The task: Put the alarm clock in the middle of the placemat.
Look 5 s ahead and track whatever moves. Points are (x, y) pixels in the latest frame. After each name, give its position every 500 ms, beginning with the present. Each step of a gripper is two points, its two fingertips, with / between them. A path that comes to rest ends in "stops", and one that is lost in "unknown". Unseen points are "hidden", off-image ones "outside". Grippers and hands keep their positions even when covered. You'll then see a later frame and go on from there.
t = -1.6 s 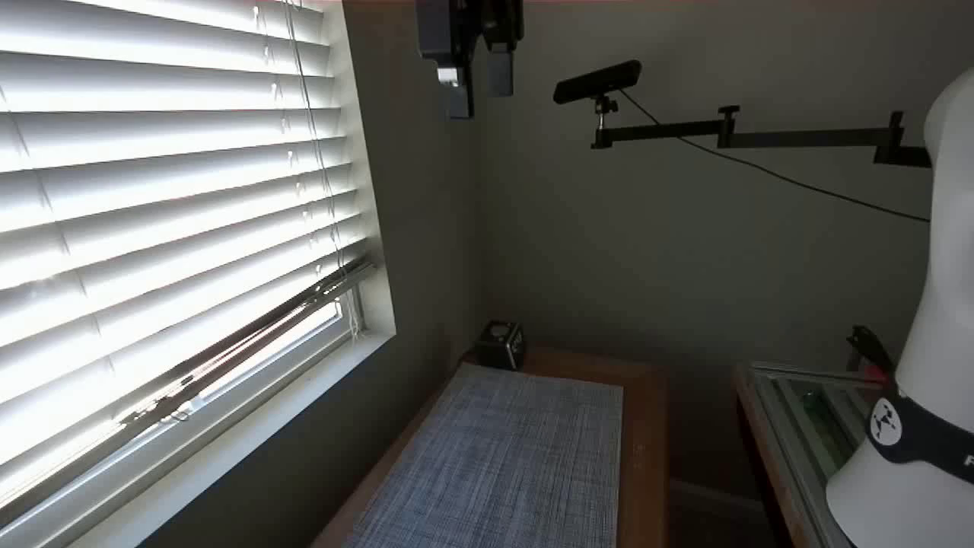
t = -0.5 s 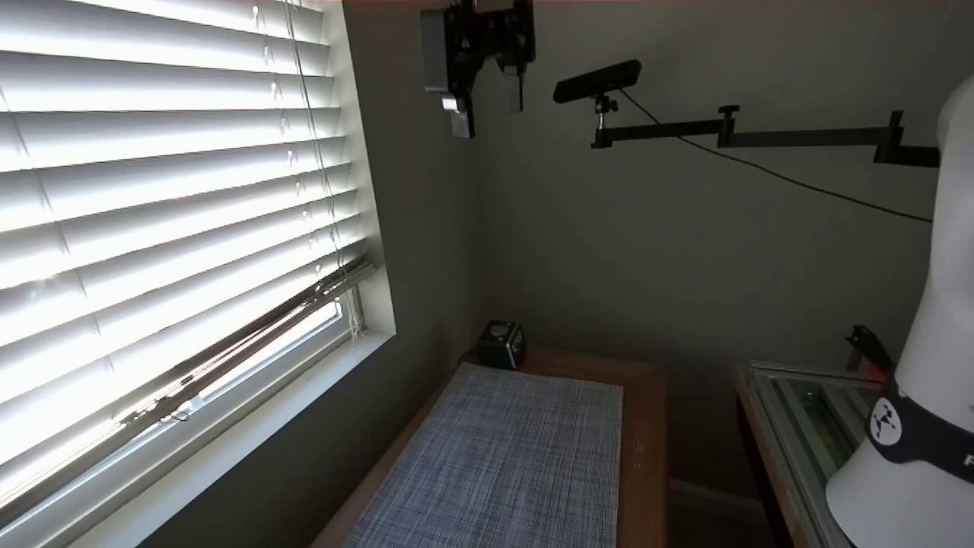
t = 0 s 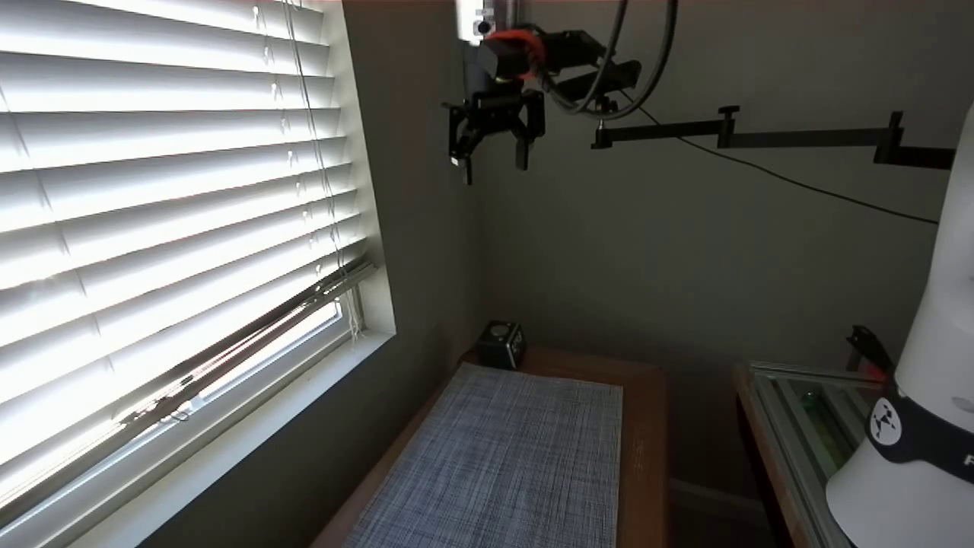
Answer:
gripper: (520, 168)/(469, 182) (528, 223)/(478, 229) (547, 254)/(500, 261) (549, 253)/(502, 261) (550, 287)/(506, 293) (533, 306)/(492, 309) (521, 316)/(482, 318) (516, 325)/(478, 326) stops

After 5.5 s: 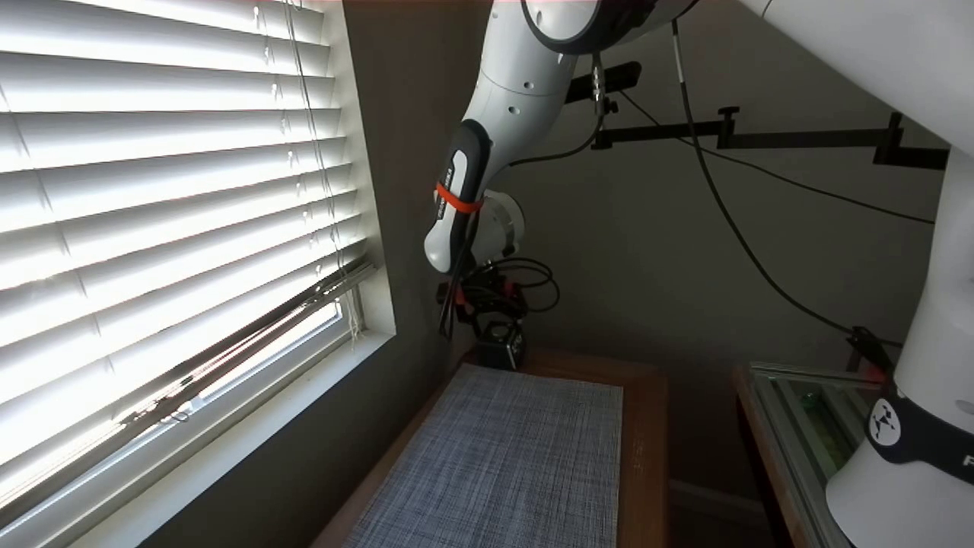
black cube alarm clock: (501, 346) (501, 346) (501, 346) (501, 346) (501, 346) (503, 352) (508, 360) (511, 365) (515, 380) (523, 404) (529, 419)
gripper: (518, 331)/(481, 334) (520, 334)/(483, 337) (522, 337)/(485, 340) (518, 339)/(488, 342) (518, 339)/(488, 342) (519, 345)/(488, 349) (525, 352)/(491, 357) (530, 353)/(494, 359) (531, 378)/(492, 385) (541, 402)/(497, 407) (553, 408)/(505, 411)

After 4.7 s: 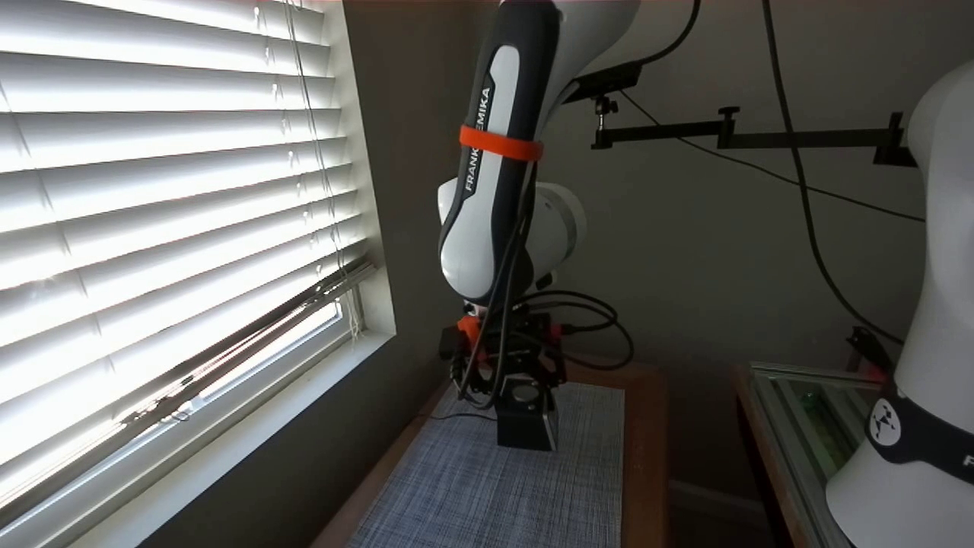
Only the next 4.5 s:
black cube alarm clock: (527, 416) (531, 421) (532, 444) (528, 444) (524, 444) (520, 448) stops
gripper: (548, 405)/(502, 409) (556, 411)/(507, 414) (559, 441)/(508, 444) (553, 436)/(505, 435) (548, 435)/(501, 433) (543, 442)/(497, 440) (537, 444)/(491, 441) (538, 442)/(483, 438) (526, 420)/(470, 414) (519, 386)/(461, 379)

